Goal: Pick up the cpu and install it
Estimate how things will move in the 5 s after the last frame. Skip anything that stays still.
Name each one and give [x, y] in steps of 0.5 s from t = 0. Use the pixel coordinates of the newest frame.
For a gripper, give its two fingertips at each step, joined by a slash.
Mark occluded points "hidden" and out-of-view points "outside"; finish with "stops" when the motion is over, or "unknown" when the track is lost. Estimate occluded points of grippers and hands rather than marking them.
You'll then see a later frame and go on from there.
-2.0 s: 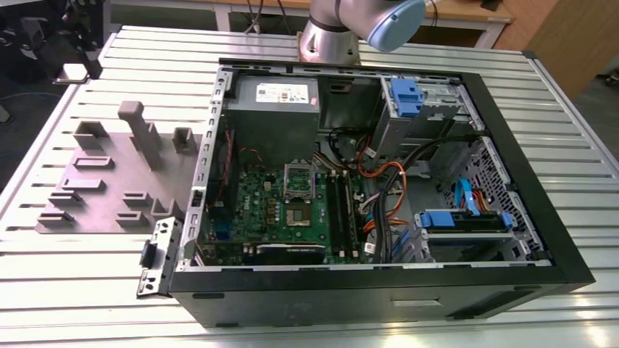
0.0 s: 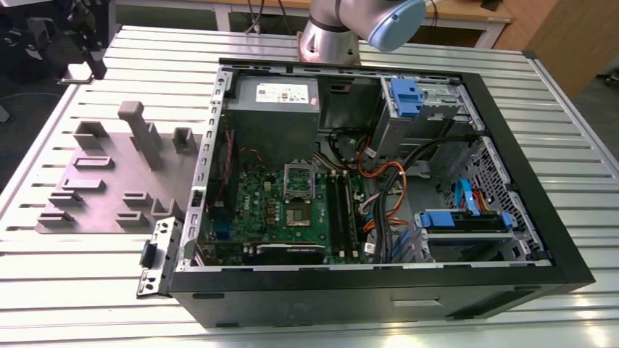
square silver CPU: [80, 73] [82, 73] [84, 73] [87, 73] [89, 73] [93, 73] [95, 73] [98, 73] [101, 73] [105, 74] [108, 74]
gripper: [102, 82]/[69, 82] [104, 82]/[70, 82] [105, 83]/[72, 82] [108, 83]/[75, 83] [111, 83]/[78, 83] [114, 83]/[81, 83] [117, 83]/[84, 83] [120, 83]/[87, 83] [123, 83]/[91, 83] [126, 83]/[94, 83] [129, 83]/[97, 83]

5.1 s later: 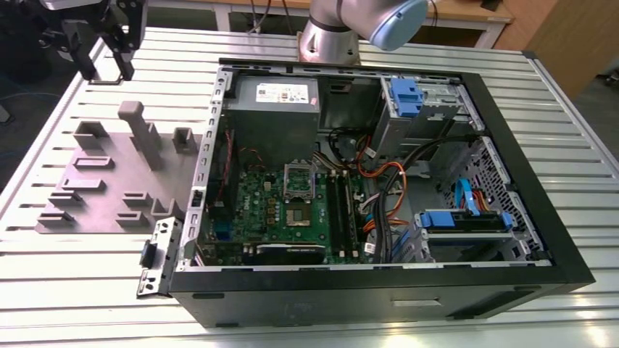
square silver CPU: [108, 74] [111, 74] [114, 74] [117, 74] [118, 74] [119, 74] [120, 74] [122, 75] [123, 75] stops
gripper: [130, 83]/[97, 83] [133, 83]/[100, 83] [136, 83]/[103, 83] [137, 83]/[104, 83] [139, 83]/[107, 83] [140, 83]/[108, 83] [142, 83]/[109, 83] [144, 83]/[112, 83] stops

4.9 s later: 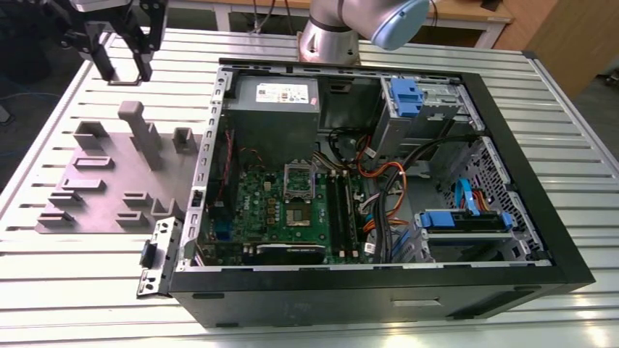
square silver CPU: [127, 75] [129, 75] [132, 75] [134, 75] [136, 75] [139, 75] [140, 75] stops
gripper: [148, 83]/[116, 83] [150, 83]/[118, 83] [152, 83]/[120, 83] [154, 84]/[122, 83] [157, 84]/[124, 84] [159, 84]/[127, 84] [160, 84]/[128, 84] stops

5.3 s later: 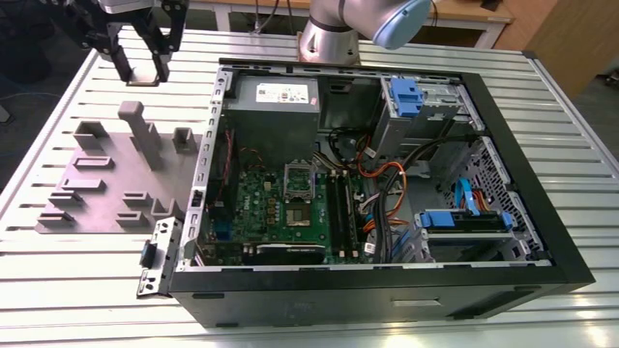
square silver CPU: [145, 76] [148, 77] [152, 77] [150, 81] [161, 82] [174, 82] [189, 82] [207, 83] [223, 84] [239, 84] [254, 85]
gripper: [165, 84]/[133, 84] [168, 84]/[136, 84] [172, 84]/[140, 84] [171, 88]/[139, 88] [178, 89]/[146, 89] [193, 89]/[161, 89] [208, 89]/[176, 89] [224, 90]/[193, 90] [242, 90]/[211, 90] [259, 90]/[228, 90] [273, 91]/[243, 91]

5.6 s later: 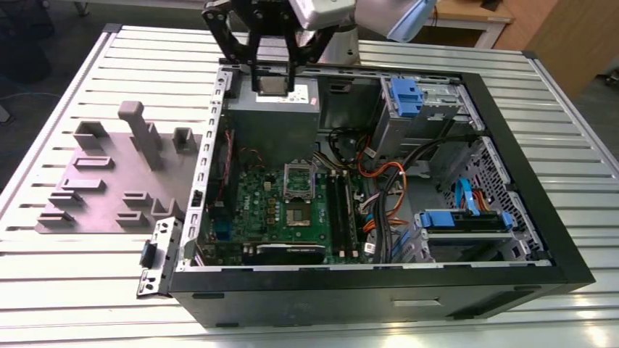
square silver CPU: [273, 86] [282, 87] [291, 88] [296, 90] [298, 94] [308, 95] [311, 95] stops
gripper: [289, 91]/[259, 91] [302, 91]/[272, 91] [311, 92]/[281, 92] [311, 97]/[281, 97] [315, 98]/[284, 98] [325, 98]/[295, 98] [328, 99]/[299, 98] stops

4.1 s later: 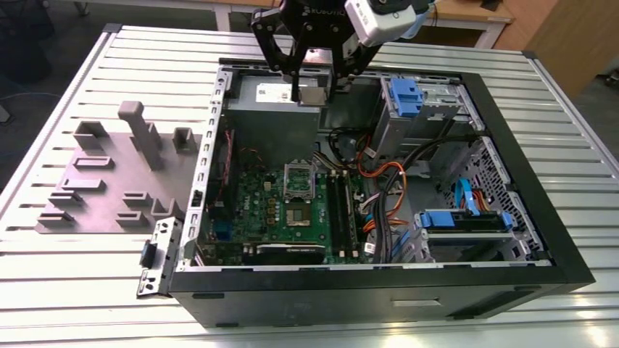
square silver CPU: [312, 97] [312, 98] [312, 99] [312, 101] [312, 104] [312, 105] [312, 105] [312, 107] [312, 110] [312, 113] [312, 117]
gripper: [329, 101]/[299, 100] [329, 102]/[299, 101] [329, 103]/[299, 102] [329, 106]/[299, 105] [329, 109]/[299, 108] [329, 110]/[299, 109] [329, 110]/[299, 109] [329, 111]/[299, 110] [329, 113]/[299, 113] [329, 116]/[299, 116] [328, 121]/[299, 120]

